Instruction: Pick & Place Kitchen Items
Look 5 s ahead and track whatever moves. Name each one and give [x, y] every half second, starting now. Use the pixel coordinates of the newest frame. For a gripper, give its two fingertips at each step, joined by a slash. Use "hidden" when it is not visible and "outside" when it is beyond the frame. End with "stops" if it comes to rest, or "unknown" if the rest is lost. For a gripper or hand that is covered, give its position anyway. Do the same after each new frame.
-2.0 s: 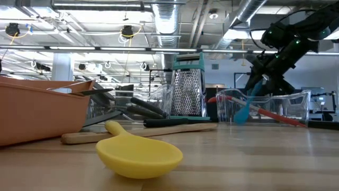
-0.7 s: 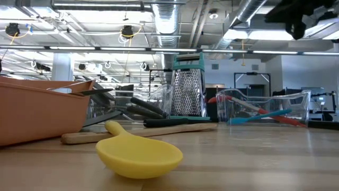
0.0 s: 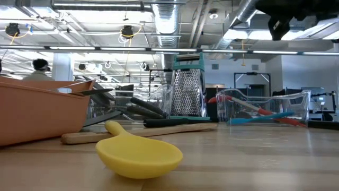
robot's left gripper: outside outside outside outside outside outside [206, 42]/[206, 42] [193, 20]/[192, 20] [154, 30]/[153, 30] [127, 99]/[126, 99] [128, 110]/[111, 109]
robot's right gripper: [256, 6]/[256, 6] outside outside outside outside outside outside outside outside outside outside

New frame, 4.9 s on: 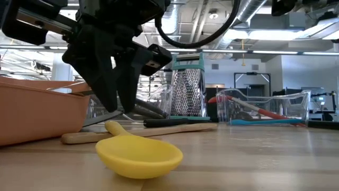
yellow silicone spoon: [136, 150] [137, 150] [139, 150] [161, 141] [173, 129] [153, 53] [152, 6] [180, 9] [205, 16] [212, 19] [217, 23]
wooden spatula: [138, 133] [135, 133] [133, 133] [128, 133] [125, 133] stops
robot's left gripper: [125, 111]/[111, 110] [139, 119]/[114, 121] [125, 150]/[100, 154] [125, 141]/[110, 143] [118, 140]/[117, 140] [161, 32]/[160, 32] outside outside [214, 13]/[214, 13] [220, 8]/[220, 8] [226, 20]/[226, 19]
robot's right gripper: outside outside outside outside outside outside outside outside [231, 4]/[231, 4] [229, 9]/[229, 13] [228, 5]/[230, 17]

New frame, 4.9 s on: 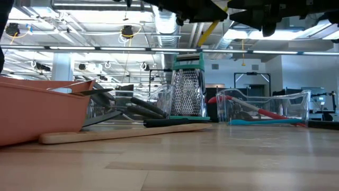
yellow silicone spoon: [216, 23] [219, 23] [221, 23] [222, 23] [224, 23] [227, 24] [231, 25] [240, 55] [245, 97] stops
robot's left gripper: [224, 15]/[224, 15] [230, 14]/[230, 14] [231, 12]/[231, 12] [232, 13]/[233, 12] [232, 13]/[234, 11] [230, 13]/[236, 7] outside [153, 2]/outside [152, 7]/[152, 6] stops
robot's right gripper: [228, 6]/[230, 17] [228, 6]/[229, 14] [229, 8]/[229, 9] [229, 5]/[229, 6] [229, 5]/[229, 6] [229, 6]/[229, 7] [230, 21]/[231, 22] [239, 48]/[239, 48] [237, 55]/[237, 55] [227, 37]/[227, 37] [259, 66]/[259, 66]

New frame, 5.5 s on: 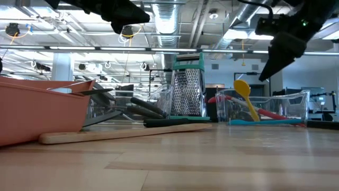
yellow silicone spoon: [245, 97] [245, 97] [245, 97] [245, 98] [244, 98] [241, 98] [237, 100] [240, 104] [241, 109] [243, 115] [243, 118]
robot's right gripper: [259, 80]/[259, 80] [251, 88]/[254, 86] [245, 85]/[249, 82] [244, 94]/[247, 88] [239, 97]/[243, 91] [238, 81]/[240, 78] [236, 82]/[239, 79] [244, 92]/[246, 89] [251, 95]/[252, 92] [228, 58]/[229, 59] [227, 22]/[227, 25]

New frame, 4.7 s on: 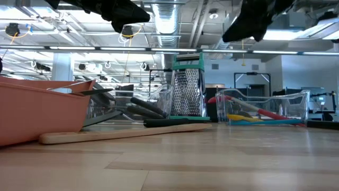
salmon pink plastic bin: [42, 109] [42, 109] [42, 109] [42, 109] [42, 109] [42, 109] [39, 109] [21, 102] [5, 94] stops
robot's left gripper: [149, 18]/[149, 17] [149, 15]/[148, 14] [148, 9]/[147, 7] [161, 17]/[161, 17] [173, 17]/[173, 17] [152, 43]/[152, 42] [117, 98]/[117, 98] [81, 106]/[81, 106] [67, 92]/[67, 92] [125, 65]/[125, 65] [149, 76]/[149, 75]
robot's right gripper: [223, 39]/[223, 42] [233, 16]/[232, 18] [228, 38]/[228, 39] [226, 37]/[226, 37] [230, 43]/[230, 43] [232, 47]/[232, 47] [232, 47]/[232, 47] [232, 47]/[232, 47] [231, 46]/[231, 46] [230, 44]/[230, 44] [229, 46]/[229, 46]

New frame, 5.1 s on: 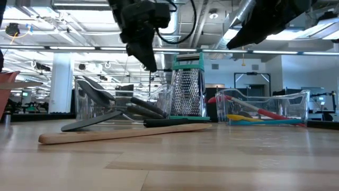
clear bin of dark utensils: [123, 104] [123, 104] [123, 104] [123, 104] [123, 104] [123, 104] [124, 104] [121, 104] [111, 104] stops
black-handled turner: [129, 119] [129, 119] [129, 119] [129, 119] [129, 119] [129, 119] [129, 119] [126, 119] [120, 119] stops
robot's left gripper: [155, 72]/[155, 72] [155, 78]/[155, 78] [163, 75]/[163, 74] [148, 91]/[150, 90] [148, 91]/[150, 89] [147, 99]/[150, 97] [143, 120]/[143, 123] [127, 129]/[127, 131] [125, 121]/[124, 122] [129, 118]/[129, 118] [134, 115]/[135, 117]

